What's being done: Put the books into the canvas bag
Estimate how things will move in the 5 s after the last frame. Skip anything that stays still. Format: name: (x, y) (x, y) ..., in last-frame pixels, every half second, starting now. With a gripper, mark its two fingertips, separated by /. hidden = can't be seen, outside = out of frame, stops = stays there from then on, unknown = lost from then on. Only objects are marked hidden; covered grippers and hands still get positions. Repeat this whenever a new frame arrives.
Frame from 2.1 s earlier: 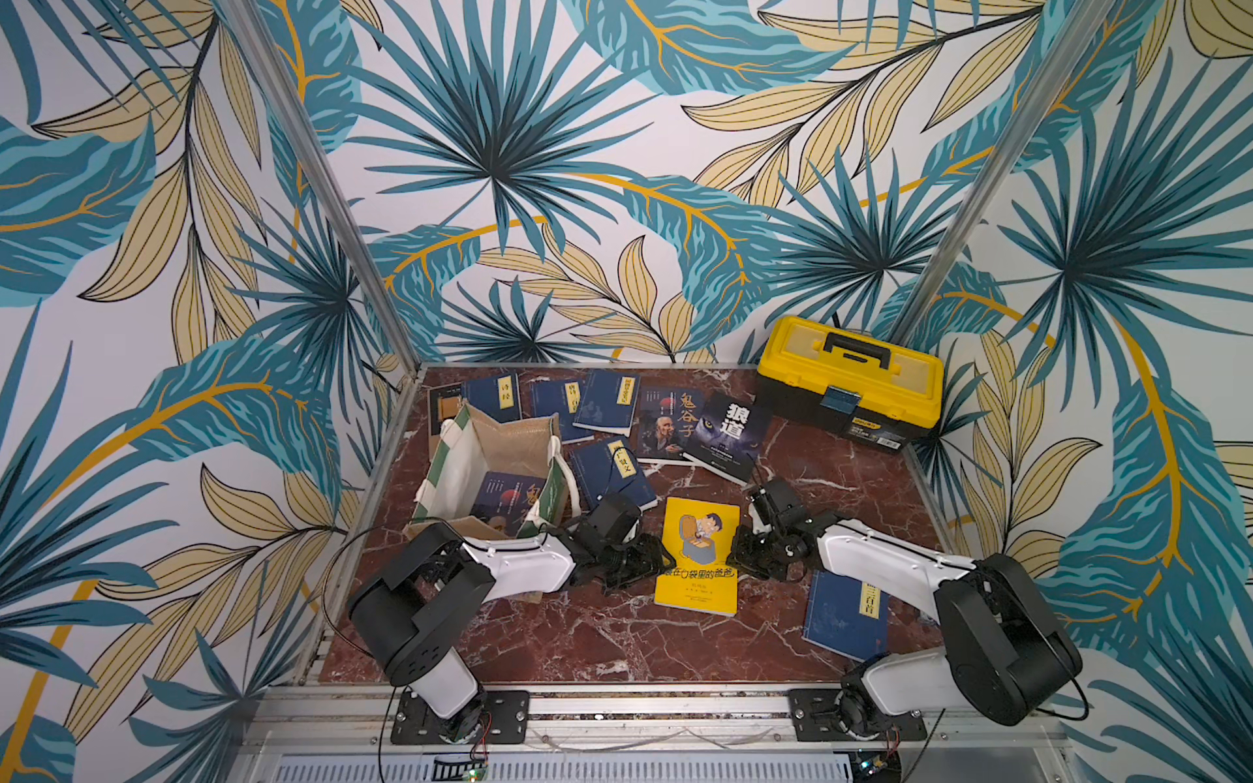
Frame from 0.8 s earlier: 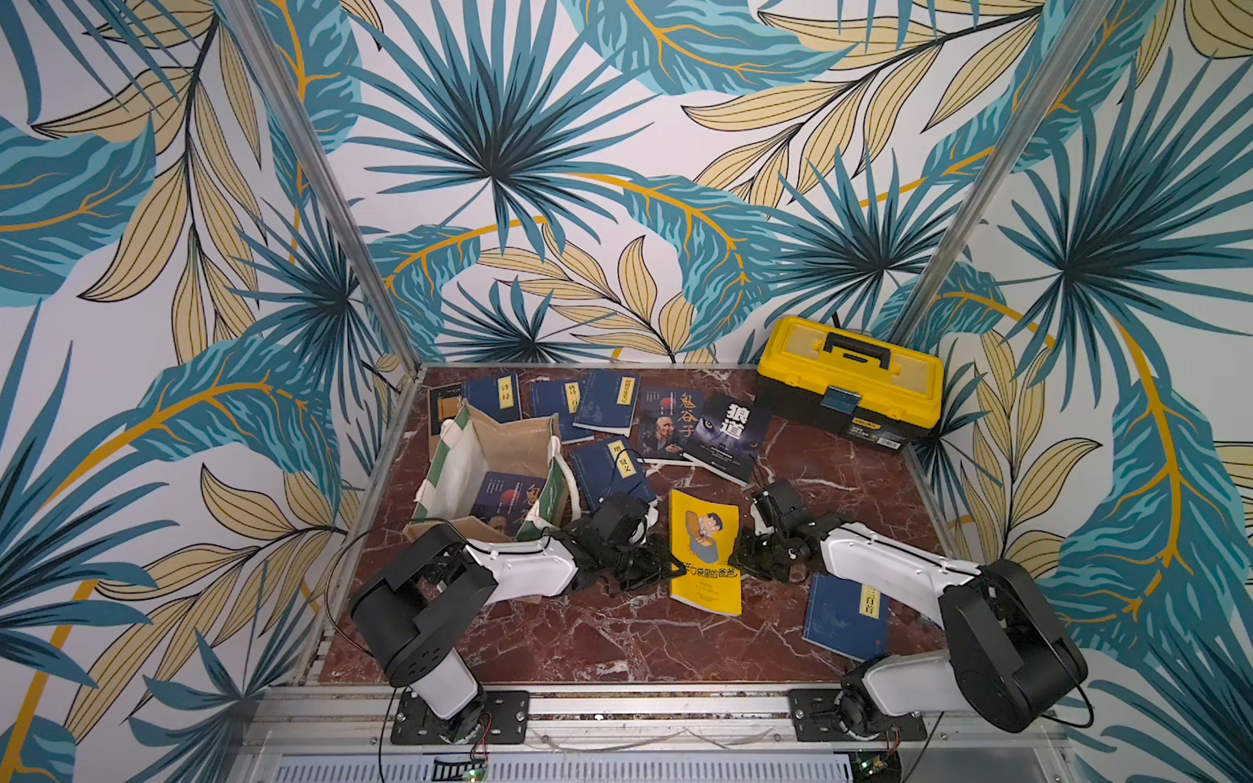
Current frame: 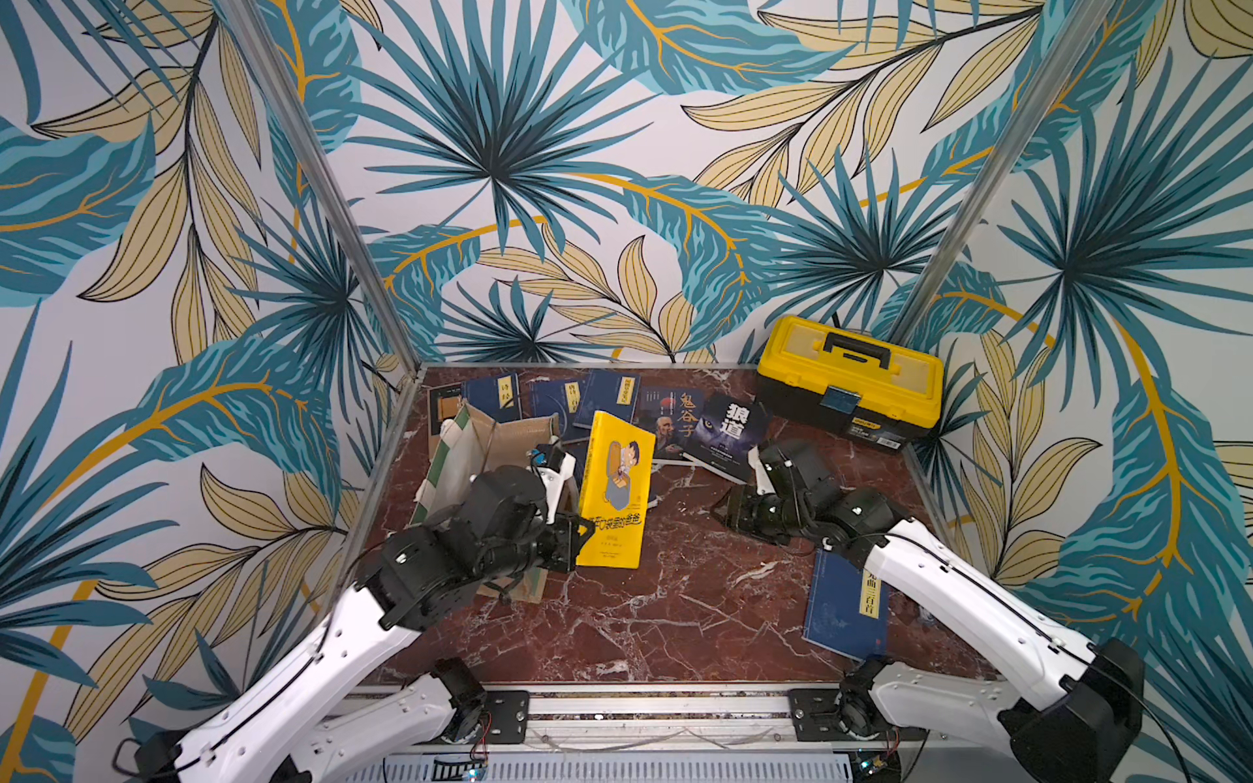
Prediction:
yellow book: (615, 491) (491, 435) (507, 440) (522, 445) (534, 463) (528, 478) (535, 487) (540, 493) (536, 499) (535, 499) (524, 510)
robot's left gripper: (585, 526)/(593, 527) (475, 490)/(484, 491) (437, 489)/(447, 490) (485, 487)/(495, 489) (500, 512)/(509, 514) (500, 520)/(509, 522) (513, 524)/(522, 525) (532, 526)/(540, 525) (518, 532)/(529, 529) (486, 501)/(512, 494) (556, 511)/(571, 507)
robot's right gripper: (712, 511)/(733, 519) (589, 462)/(615, 466) (542, 467)/(568, 470) (554, 480)/(568, 480) (568, 485)/(568, 485) stops

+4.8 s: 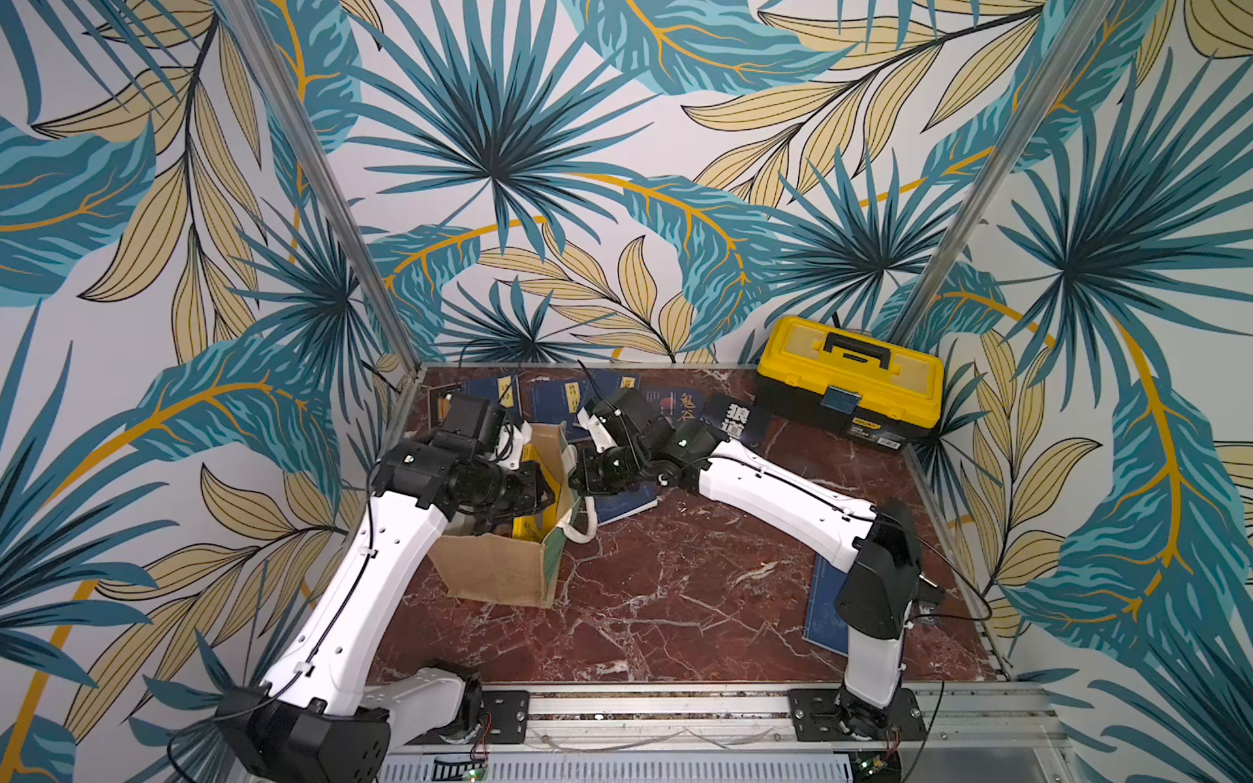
robot's left gripper: (539, 501)/(554, 498) (517, 517)/(533, 509) (494, 523)/(511, 511) (531, 476)/(550, 471) (630, 485)/(652, 491) (686, 523)/(707, 530) (689, 527)/(710, 534) (688, 528)/(710, 533) (702, 542)/(724, 545) (746, 568)/(768, 569) (778, 581)/(800, 581)
robot's right gripper: (571, 483)/(571, 483) (573, 483)/(573, 483) (567, 482)/(577, 482) (601, 455)/(625, 455) (766, 500)/(802, 515) (807, 559)/(834, 586) (727, 530)/(746, 549) (808, 539)/(844, 571) (812, 571)/(844, 596) (818, 552)/(857, 582) (848, 578)/(885, 621)

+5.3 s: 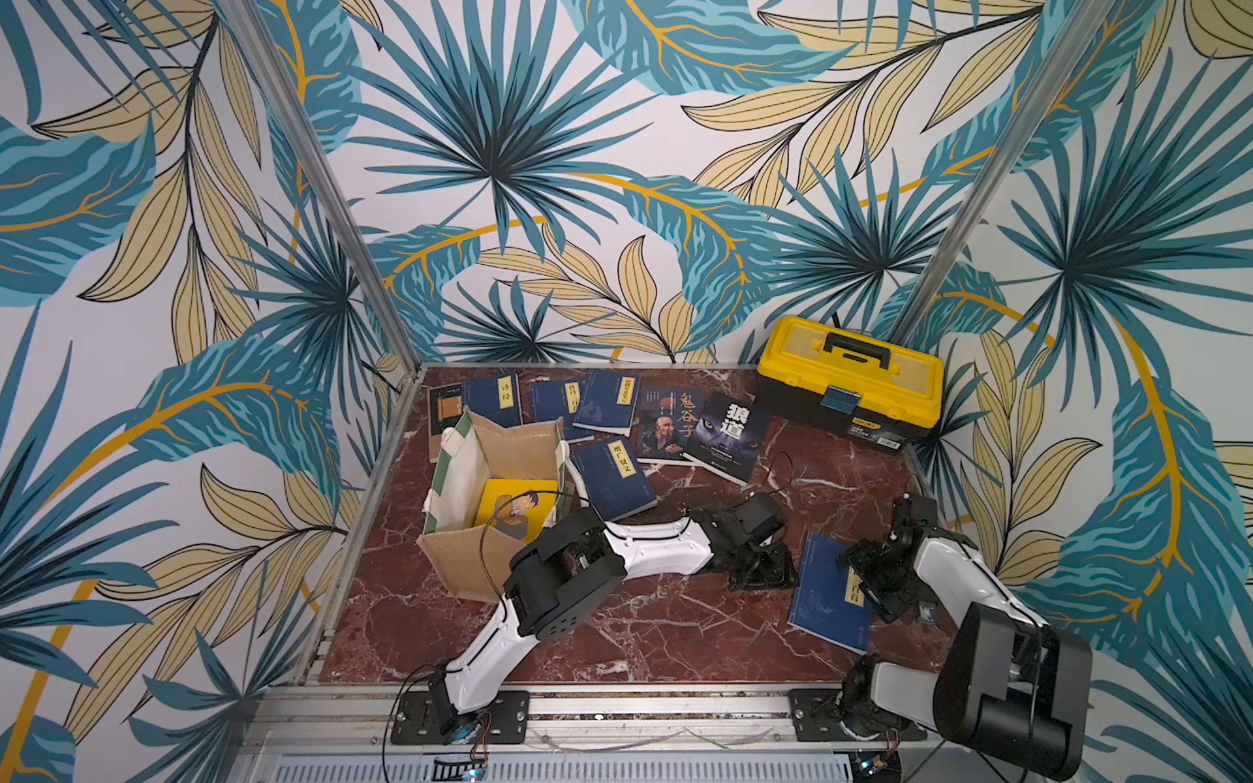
blue book with yellow label: (834, 591) (776, 559) (736, 540) (736, 540) (738, 542) (720, 524) (699, 503) (677, 482) (572, 459) (466, 437) (516, 464)
robot's left gripper: (777, 584)/(799, 583) (714, 563)/(735, 558) (673, 547)/(695, 541) (686, 548)/(706, 541) (704, 555)/(722, 547) (721, 550)/(734, 544) (724, 536)/(728, 535) (662, 500)/(667, 500) (542, 460)/(547, 460) (465, 482)/(472, 482) (525, 485)/(531, 485)
robot's right gripper: (840, 572)/(869, 609) (777, 547)/(806, 570) (745, 533)/(777, 549) (756, 549)/(773, 557) (756, 550)/(769, 556) (757, 551)/(770, 556) (757, 540)/(780, 550) (743, 492)/(766, 502) (643, 458)/(668, 463) (547, 476)/(574, 476) (563, 489)/(572, 488)

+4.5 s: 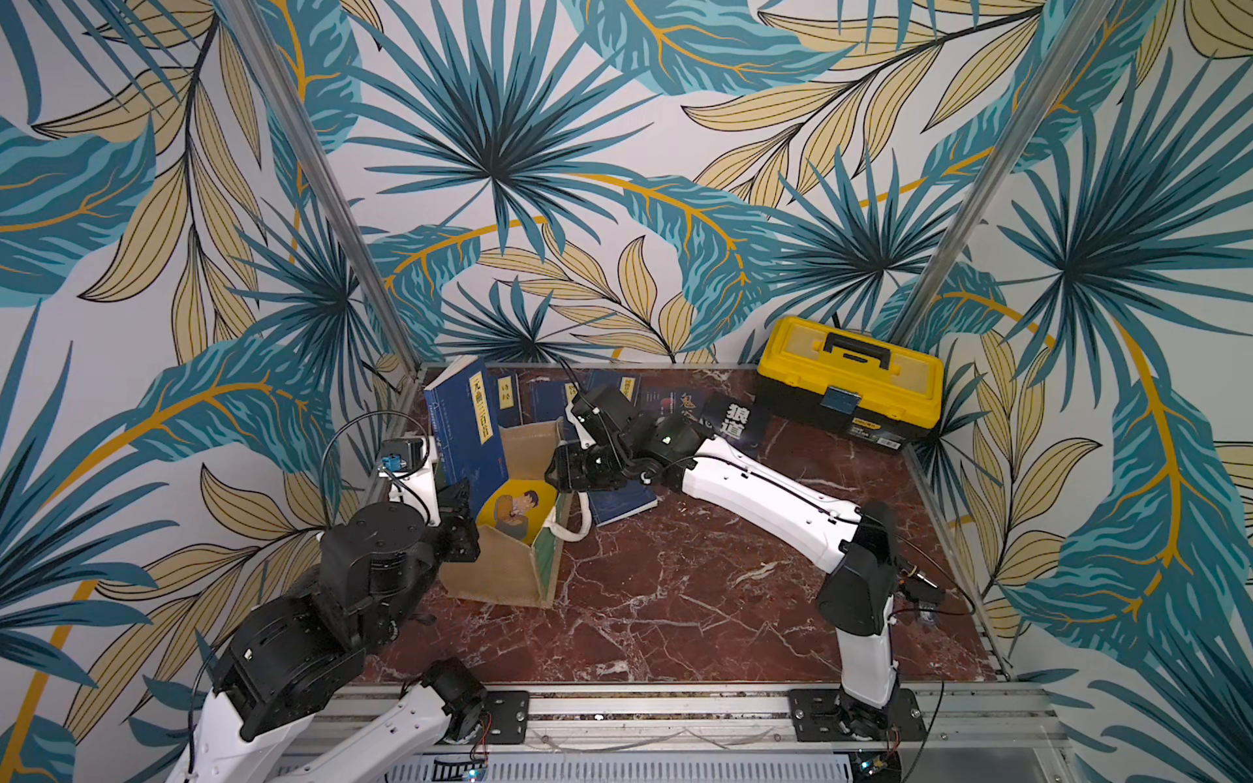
blue book with yellow label: (466, 437) (516, 464) (536, 480) (536, 487) (533, 499) (525, 505) stops
robot's left gripper: (465, 482)/(472, 482) (525, 485)/(531, 485) (514, 502)/(519, 502) (528, 507)/(533, 507) (523, 521)/(527, 521) (494, 518)/(517, 516) (472, 500)/(500, 498) (517, 460)/(546, 462) (622, 446)/(651, 452) (681, 437)/(707, 441) (683, 447)/(705, 445)
robot's right gripper: (547, 476)/(574, 476) (563, 489)/(572, 488) (568, 485)/(571, 485) (569, 485)/(572, 485) (568, 485)/(571, 485) (567, 486)/(571, 485) (561, 485)/(578, 484) (600, 459)/(631, 456) (739, 458)/(770, 469) (757, 461)/(784, 476) (749, 458)/(774, 473)

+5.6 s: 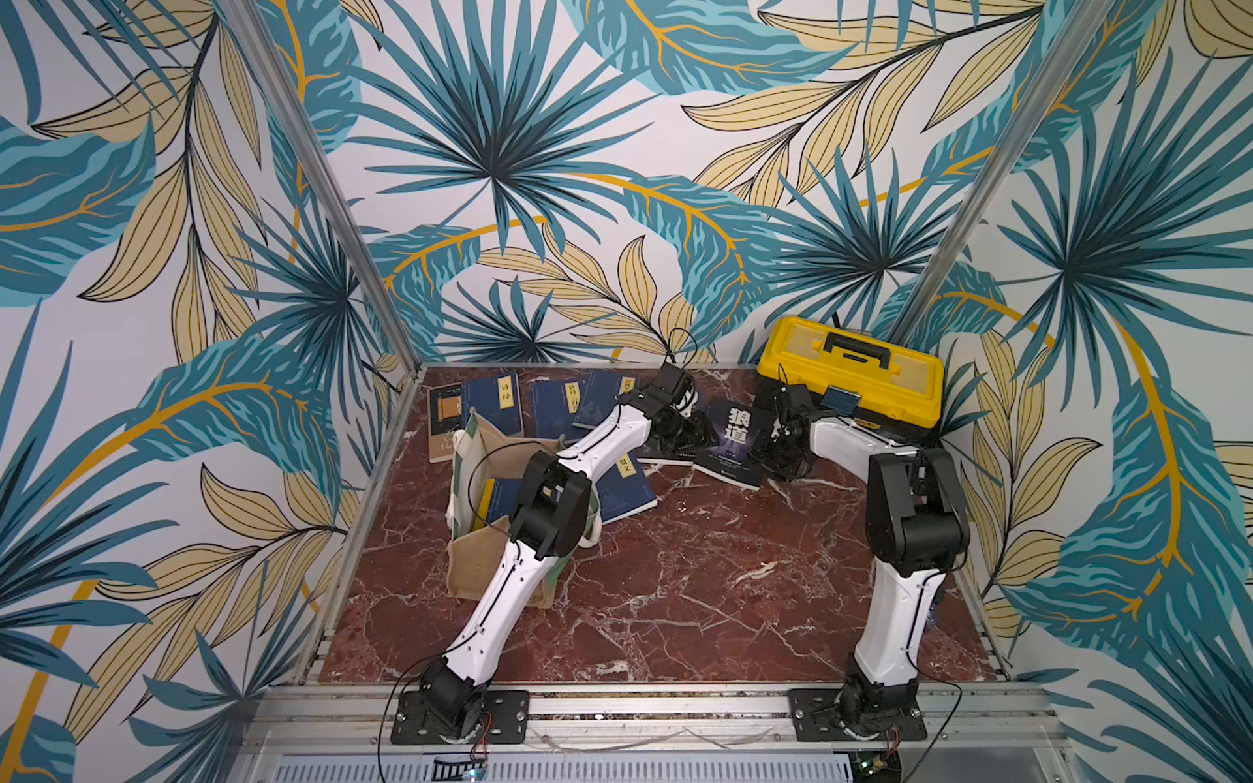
black book with white characters: (732, 442) (739, 487) (726, 539) (708, 583) (702, 582) (698, 575) (692, 550) (628, 484) (516, 439) (418, 423) (499, 439)
robot's left gripper: (700, 449)/(721, 443) (708, 497)/(729, 493) (689, 586)/(715, 587) (670, 608)/(699, 606) (662, 612)/(687, 601) (675, 600)/(691, 591) (680, 589)/(685, 588) (627, 518)/(634, 519) (479, 468)/(488, 469) (427, 476)/(437, 477) (509, 470)/(518, 473)
robot's right gripper: (745, 463)/(760, 473) (758, 503)/(772, 512) (744, 582)/(761, 587) (735, 574)/(762, 581) (724, 570)/(739, 573) (711, 563)/(726, 569) (715, 571)/(734, 578) (716, 509)/(736, 517) (599, 448)/(621, 452) (558, 488)/(574, 488) (570, 492)/(577, 492)

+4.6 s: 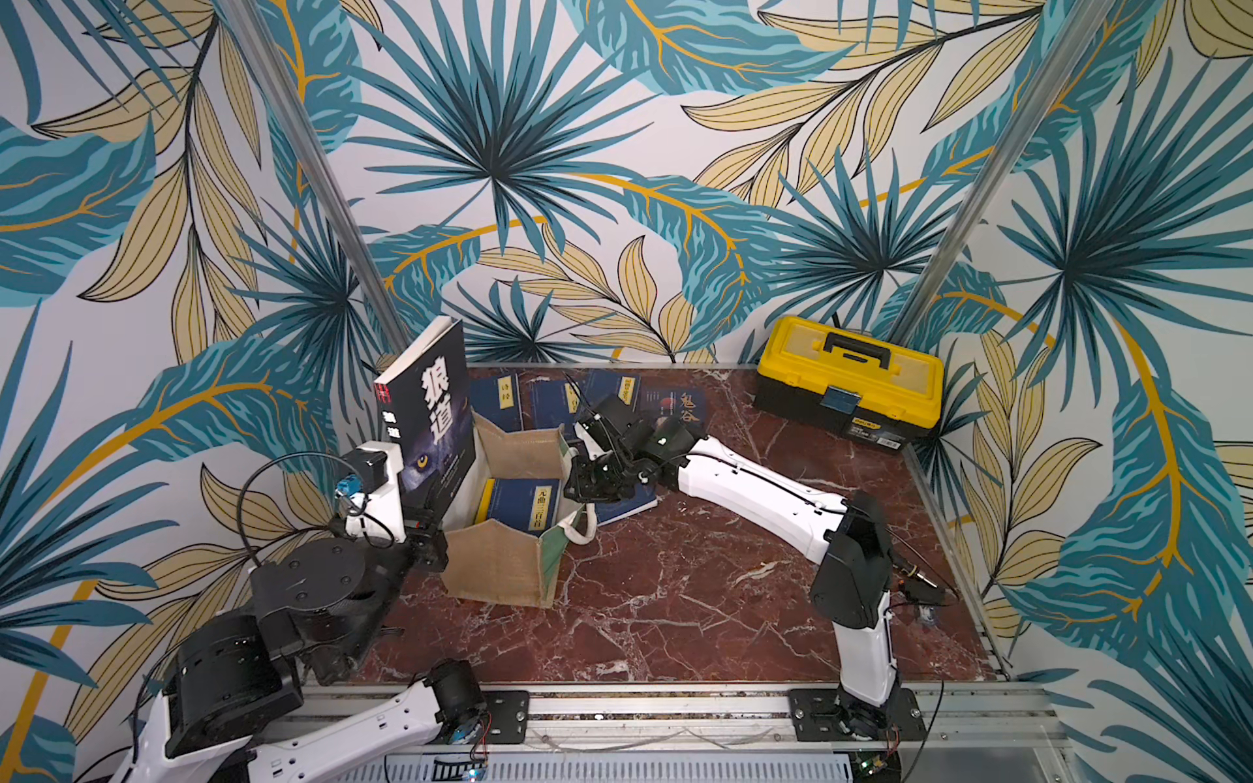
black book with white characters: (427, 419) (525, 446) (531, 478) (526, 486) (521, 487) (513, 487) (529, 493) (526, 499) (516, 506) stops
robot's left gripper: (436, 472)/(446, 473) (510, 473)/(519, 475) (515, 504)/(523, 506) (508, 514)/(516, 514) (493, 518)/(501, 518) (503, 519)/(511, 519) (530, 514)/(537, 514) (506, 520)/(530, 519) (447, 494)/(485, 491) (497, 463)/(535, 461) (632, 480)/(667, 485)
robot's right gripper: (566, 493)/(579, 493) (570, 491)/(577, 491) (568, 483)/(574, 484) (565, 480)/(571, 481) (563, 480)/(569, 481) (563, 481)/(569, 482) (564, 480)/(570, 481) (565, 480)/(574, 481) (564, 481)/(580, 482) (610, 449)/(629, 452) (654, 462)/(674, 467)

